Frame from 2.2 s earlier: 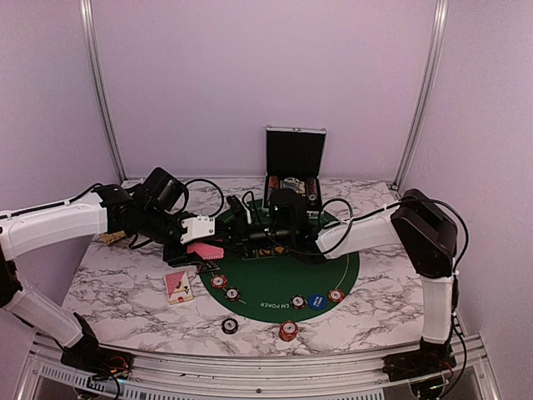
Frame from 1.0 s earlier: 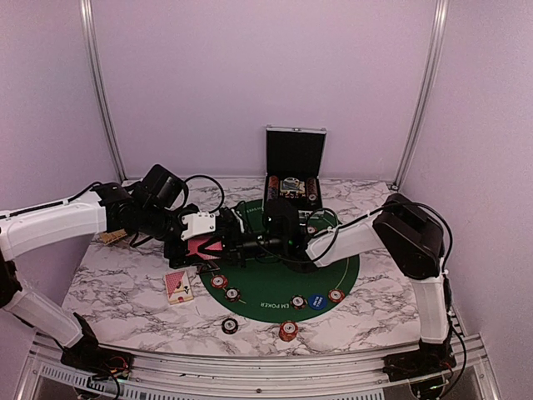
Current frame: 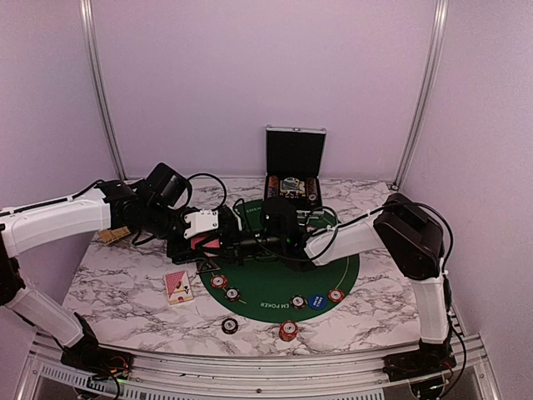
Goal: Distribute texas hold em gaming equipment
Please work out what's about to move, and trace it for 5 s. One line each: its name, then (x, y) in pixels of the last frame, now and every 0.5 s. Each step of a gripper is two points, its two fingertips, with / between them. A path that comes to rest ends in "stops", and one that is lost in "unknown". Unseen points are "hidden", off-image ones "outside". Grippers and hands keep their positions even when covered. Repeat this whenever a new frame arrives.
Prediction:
deck of red-backed cards: (207, 242) (205, 244) (204, 245) (202, 247) (201, 248) (201, 249) stops
robot's right gripper: (197, 248)/(198, 251) (197, 245)/(198, 249) (194, 242)/(196, 247) (196, 242)/(202, 250) (199, 242)/(205, 249) (202, 241)/(208, 249) (208, 239)/(212, 244) (211, 240)/(213, 242) (212, 238)/(220, 247) (202, 241)/(211, 253) (198, 243)/(207, 253)

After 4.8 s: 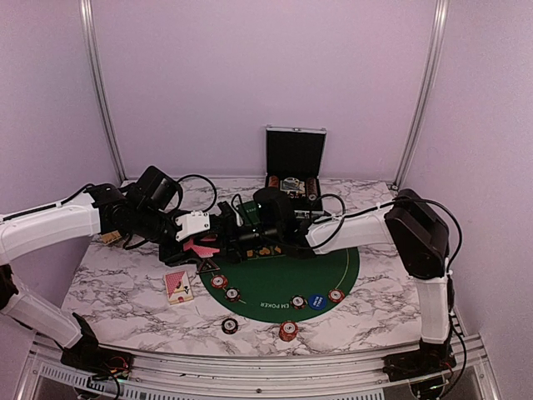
red-backed playing card: (203, 245) (210, 245) (218, 242) (226, 237) (231, 235) (219, 245) stops
robot's left gripper: (198, 237)/(201, 261) (197, 239)/(199, 262) (196, 239)/(198, 262) (193, 240)/(196, 264) (190, 245)/(192, 268) stops
robot's right gripper: (196, 242)/(206, 253) (207, 241)/(213, 248) (216, 239)/(217, 241) (237, 229)/(237, 229) (232, 233)/(232, 233) (220, 243)/(220, 243) (213, 238)/(225, 246) (226, 240)/(245, 247) (233, 235)/(250, 248) (209, 243)/(222, 260) (201, 239)/(210, 258)

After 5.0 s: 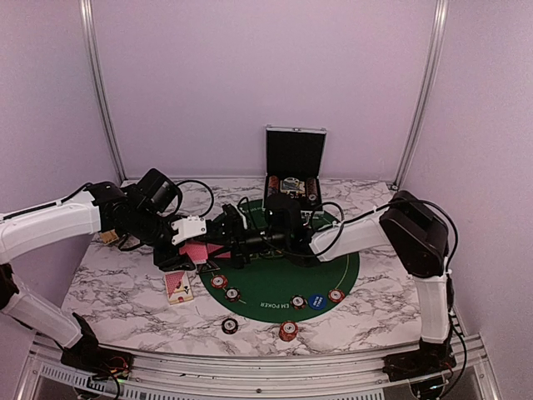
red-backed playing card: (193, 251) (194, 251) (194, 251) (197, 252) (204, 251) (207, 250) (208, 249) (222, 245) (288, 213) (335, 222) (346, 232)
robot's right gripper: (199, 240)/(208, 258) (186, 244)/(196, 263) (179, 247)/(188, 265) (186, 248)/(194, 262) (199, 244)/(206, 256) (205, 240)/(209, 248) (214, 239)/(216, 242) (231, 238)/(231, 238) (298, 208)/(298, 208) (349, 216)/(349, 216) (357, 230)/(357, 230)

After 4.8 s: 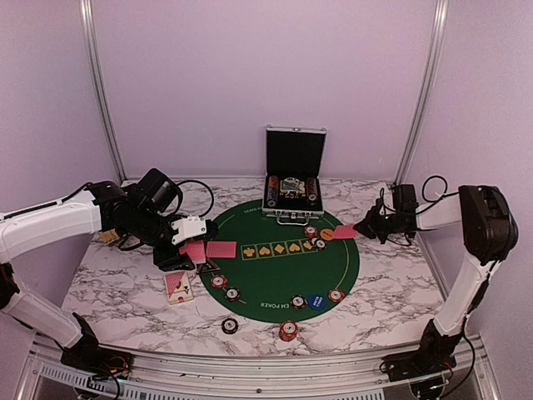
robot's right gripper: (355, 227)/(355, 227) (359, 231)/(359, 231) (357, 232)/(360, 236) (363, 216)/(378, 229) (292, 215)/(307, 230) (225, 244)/(237, 261) (201, 245)/(211, 263) (189, 247)/(199, 265) (182, 249)/(192, 267) (186, 249)/(195, 264) (197, 246)/(204, 258)

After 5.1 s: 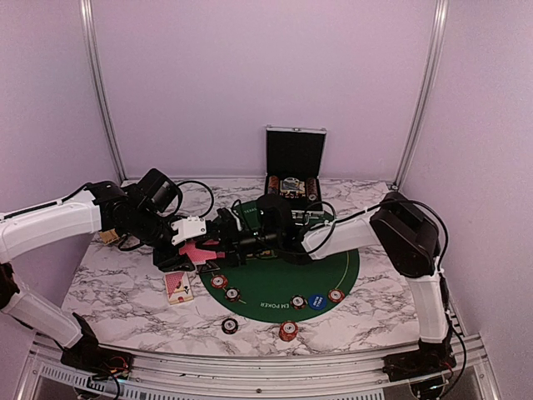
red-backed playing card: (200, 252) (202, 251) (203, 251) (233, 246) (275, 254) (299, 273) (301, 279) stops
robot's right gripper: (198, 245)/(204, 257) (203, 244)/(206, 250) (211, 245)/(212, 246) (233, 241)/(233, 241) (284, 246)/(284, 246) (307, 267)/(307, 267) (311, 273)/(311, 273) (314, 279)/(314, 279) (314, 269)/(321, 271) (285, 255)/(292, 256) (289, 269)/(295, 270)

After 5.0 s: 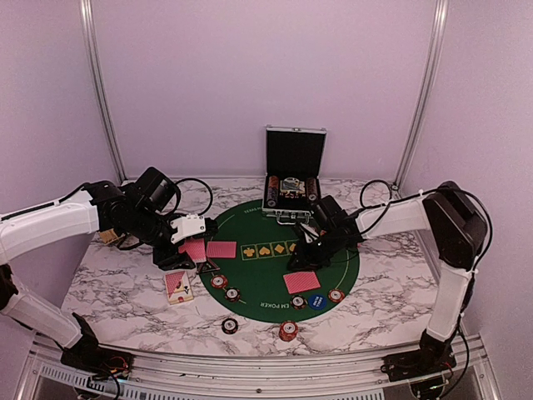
robot's right gripper: (288, 268)/(294, 269) (289, 265)/(299, 266) (228, 237)/(241, 249) (209, 244)/(219, 260) (200, 241)/(209, 258) (184, 246)/(193, 263) (182, 253)/(191, 268) (193, 249)/(200, 262) (200, 245)/(205, 254) (206, 244)/(210, 250) (213, 245)/(215, 248)

